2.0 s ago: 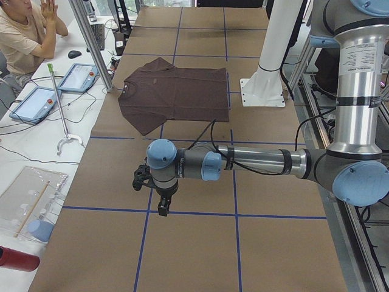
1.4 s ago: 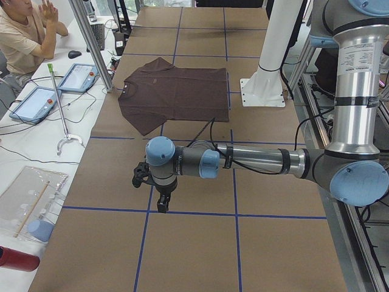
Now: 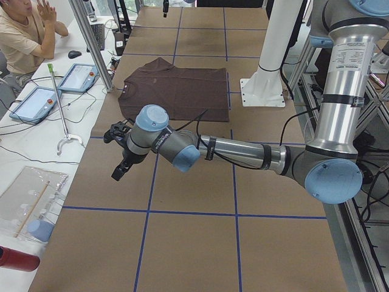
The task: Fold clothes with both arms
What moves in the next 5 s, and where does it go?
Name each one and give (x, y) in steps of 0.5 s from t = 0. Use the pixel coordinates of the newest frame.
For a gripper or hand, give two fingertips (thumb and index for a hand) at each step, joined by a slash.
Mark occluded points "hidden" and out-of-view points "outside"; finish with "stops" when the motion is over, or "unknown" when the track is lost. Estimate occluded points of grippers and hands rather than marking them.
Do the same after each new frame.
hand on the left: (37, 6)/(38, 0) (42, 8)/(44, 2) (42, 8)/(43, 1) (42, 7)/(42, 1) (43, 7)/(46, 2) (44, 6)/(52, 3) (41, 7)/(49, 4) (37, 7)/(45, 4) (35, 8)/(43, 4) (33, 8)/(40, 5) (30, 9)/(37, 5)
hand on the right: (43, 8)/(46, 1) (46, 10)/(48, 3) (46, 11)/(49, 6) (47, 13)/(50, 9) (47, 12)/(51, 8) (47, 9)/(51, 5) (45, 8)/(48, 4) (43, 7)/(45, 2) (42, 8)/(43, 2) (41, 8)/(41, 3) (39, 10)/(41, 6)
robot's right gripper: (165, 18)/(164, 14) (157, 43)/(158, 39) (157, 54)/(159, 51) (158, 59)/(159, 55) (159, 61)/(160, 57) (159, 61)/(160, 57) (159, 61)/(160, 57) (159, 60)/(159, 59) (155, 60)/(155, 60) (153, 70)/(153, 69) (152, 75)/(153, 74)

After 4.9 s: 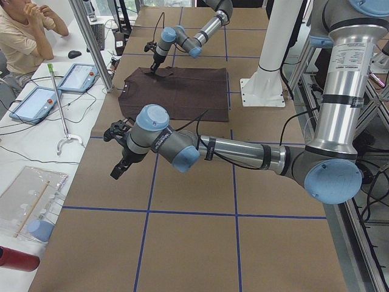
hand on the left: (30, 9)/(37, 5) (28, 9)/(34, 5) (26, 9)/(30, 4) (25, 9)/(28, 4) (24, 9)/(27, 4) (24, 9)/(27, 4) (23, 9)/(26, 4) (22, 10)/(26, 5) (22, 10)/(26, 5) (22, 10)/(26, 5) (25, 10)/(29, 5)
robot's left gripper: (116, 177)/(131, 161) (108, 168)/(124, 154) (112, 142)/(127, 130) (127, 130)/(135, 117) (136, 131)/(139, 121) (140, 135)/(142, 127) (141, 136)/(143, 128) (142, 136)/(144, 129) (142, 136)/(144, 129) (143, 133)/(144, 131) (142, 120)/(142, 119)
robot's right gripper: (152, 74)/(153, 74) (146, 69)/(150, 64) (145, 43)/(147, 37) (153, 24)/(153, 19) (155, 22)/(155, 17) stops

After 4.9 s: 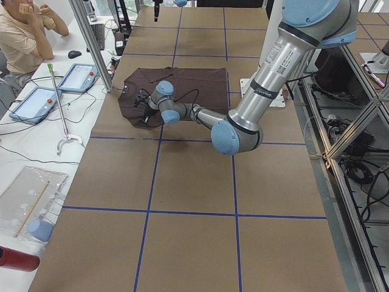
hand on the left: (22, 10)/(26, 5) (41, 10)/(46, 5) (40, 10)/(43, 5) (33, 9)/(35, 2) (32, 8)/(34, 1) (32, 9)/(33, 3) (30, 10)/(32, 3) (29, 9)/(30, 3) (28, 9)/(29, 3) (31, 10)/(34, 4) (35, 10)/(40, 5)
hand on the right: (38, 12)/(42, 6) (49, 10)/(54, 5) (51, 10)/(56, 5) (50, 14)/(54, 9) (50, 18)/(53, 14) (49, 19)/(51, 15) (48, 20)/(51, 15) stops
robot's left gripper: (143, 122)/(143, 122) (145, 108)/(145, 107) (145, 105)/(145, 104) (149, 102)/(153, 93) (166, 102)/(171, 91) (197, 110)/(199, 97) (218, 117)/(218, 109) (223, 121)/(222, 114) (224, 123)/(223, 116) (226, 122)/(225, 116) (226, 118)/(226, 118)
robot's right gripper: (156, 23)/(155, 18) (155, 23)/(155, 18) (156, 23)/(155, 18) (157, 26)/(158, 22) (179, 42)/(180, 38) (206, 56)/(208, 52) (215, 57)/(216, 53) stops

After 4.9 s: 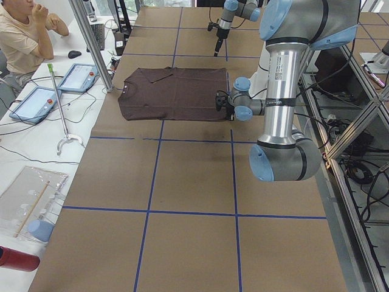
hand on the left: (34, 10)/(38, 5) (41, 10)/(47, 4) (37, 10)/(42, 4) (33, 9)/(36, 3) (29, 9)/(29, 3) (27, 10)/(24, 4) (26, 10)/(22, 4) (26, 10)/(24, 4) stops
hand on the right: (46, 20)/(48, 16) (47, 21)/(49, 16) (47, 21)/(49, 16) (47, 21)/(49, 17) (46, 21)/(49, 18) (45, 23)/(48, 26) (43, 25)/(47, 29) (42, 28)/(46, 29) stops
robot's left gripper: (227, 119)/(227, 119) (226, 117)/(226, 116) (226, 114)/(226, 114) (226, 113)/(226, 113) (227, 112)/(227, 111) (227, 111)/(227, 111) (227, 111)/(227, 110) (232, 98)/(232, 98) (239, 72)/(239, 72) (212, 76)/(212, 75) (184, 84)/(184, 84)
robot's right gripper: (215, 57)/(217, 53) (218, 60)/(220, 57) (223, 66)/(225, 63) (224, 71)/(226, 67) (223, 71)/(226, 68) (223, 71)/(225, 68) (223, 69)/(223, 69) (223, 56)/(223, 56) (228, 36)/(229, 36) (210, 35)/(210, 35) (182, 39)/(182, 39)

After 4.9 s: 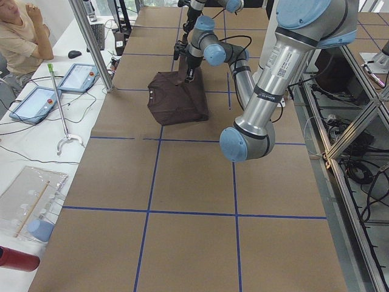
hand on the left: (28, 10)/(27, 4) (25, 12)/(26, 6) (23, 14)/(26, 8) (23, 14)/(27, 7) (23, 13)/(28, 7) (23, 13)/(29, 6) (23, 12)/(29, 6) (24, 11)/(30, 5) (28, 10)/(33, 4) (32, 9)/(36, 3) (34, 9)/(37, 3)
robot's left gripper: (188, 82)/(188, 82) (170, 98)/(170, 97) (160, 109)/(160, 109) (159, 116)/(159, 116) (160, 114)/(162, 107) (183, 113)/(186, 102) (199, 116)/(199, 108) (203, 120)/(203, 114) (205, 120)/(205, 115) (205, 117)/(205, 117) (199, 118)/(199, 118)
robot's right gripper: (186, 37)/(186, 37) (166, 53)/(166, 53) (159, 60)/(159, 60) (159, 62)/(159, 62) (157, 63)/(160, 60) (157, 63)/(162, 56) stops

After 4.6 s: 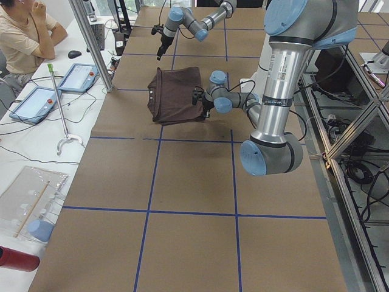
dark brown T-shirt: (177, 96) (177, 96) (176, 97) (176, 97) (176, 97) (176, 97) (173, 101) (165, 107) (151, 113) stops
hand on the left: (33, 9)/(36, 3) (35, 9)/(37, 3) (36, 10)/(38, 3) (37, 10)/(39, 3) (39, 9)/(42, 3) (42, 9)/(45, 2) (42, 9)/(45, 2) (40, 9)/(43, 3) (38, 9)/(38, 3) stops
robot's left gripper: (203, 118)/(203, 117) (199, 119)/(200, 116) (200, 122)/(200, 114) (200, 120)/(200, 115) (200, 119)/(200, 116) (200, 118)/(200, 117) (193, 122)/(193, 121) (154, 137)/(154, 137) (119, 135)/(120, 135) (112, 132)/(117, 126) (114, 131)/(123, 121)
robot's right gripper: (158, 61)/(163, 55) (159, 61)/(163, 55) (159, 61)/(164, 55) (159, 61)/(164, 55) (159, 61)/(164, 55) (159, 61)/(164, 55) (159, 61)/(164, 55) (159, 61)/(164, 55) (159, 61)/(164, 55) (158, 67)/(163, 61) (154, 84)/(160, 78)

